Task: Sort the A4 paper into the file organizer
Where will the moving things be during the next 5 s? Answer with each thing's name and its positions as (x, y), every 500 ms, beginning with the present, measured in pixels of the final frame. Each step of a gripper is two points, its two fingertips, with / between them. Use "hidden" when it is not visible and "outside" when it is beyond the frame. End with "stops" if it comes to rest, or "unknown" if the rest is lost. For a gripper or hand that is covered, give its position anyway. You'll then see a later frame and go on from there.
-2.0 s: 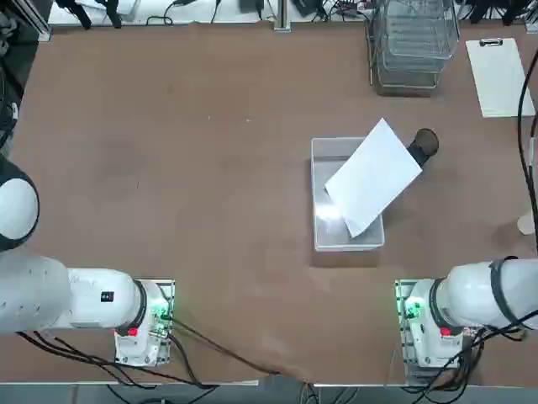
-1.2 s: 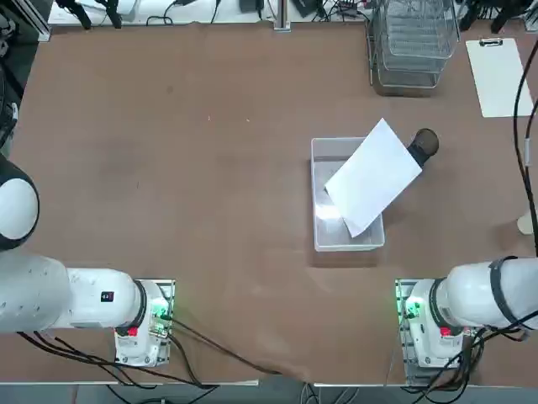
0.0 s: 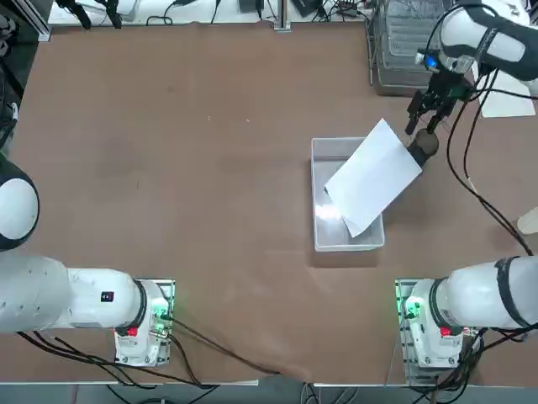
white A4 paper sheet: (373, 177) (373, 177) (373, 177) (373, 177) (372, 177) (384, 152) (415, 103) (440, 59) (441, 31) (440, 11) (438, 6)
right gripper: (409, 132)/(429, 132) (397, 143)/(414, 146) (389, 153)/(403, 149) (389, 159)/(397, 154) (388, 162)/(393, 158) (400, 136)/(404, 131) (431, 85)/(436, 81) (452, 40)/(456, 37) (463, 9)/(466, 8) outside outside

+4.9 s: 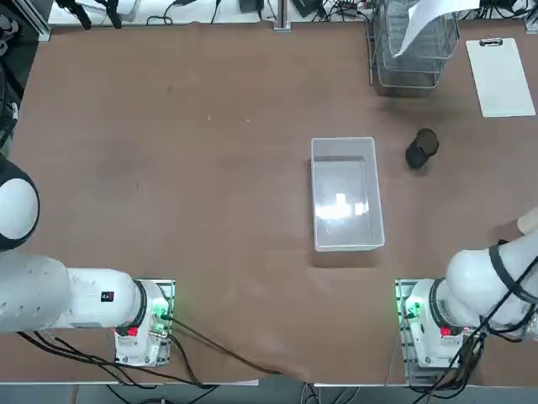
white A4 paper sheet: (438, 3) (437, 13) (437, 23) (440, 27) (441, 23) (433, 14) (425, 10) (418, 7) (416, 5) (415, 4) (413, 1)
right gripper: outside outside (464, 21)/(466, 24) (468, 22)/(470, 25) (469, 21)/(471, 23) (461, 17)/(463, 19) (451, 13)/(452, 16) (441, 13)/(443, 16) (436, 14)/(438, 16) (432, 14)/(434, 17) (427, 14)/(429, 16)

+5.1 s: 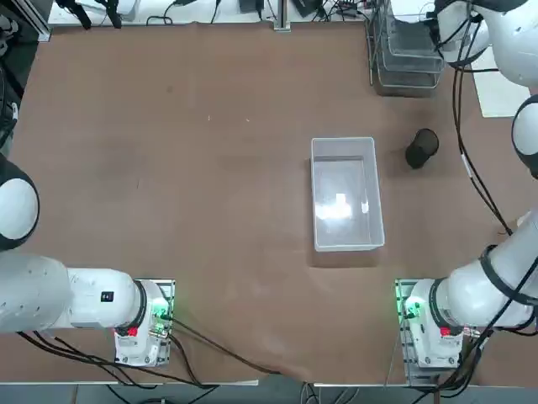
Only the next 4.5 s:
white A4 paper sheet: (413, 1) (412, 1) (412, 1) (414, 6) (418, 21) stops
right gripper: (426, 13)/(428, 16) (424, 12)/(425, 15) (428, 3)/(422, 27) (431, 2)/(424, 31) (434, 9)/(430, 43) (443, 27)/(444, 58) (456, 36)/(468, 61) (478, 26)/(498, 43) (493, 14)/(517, 29) outside

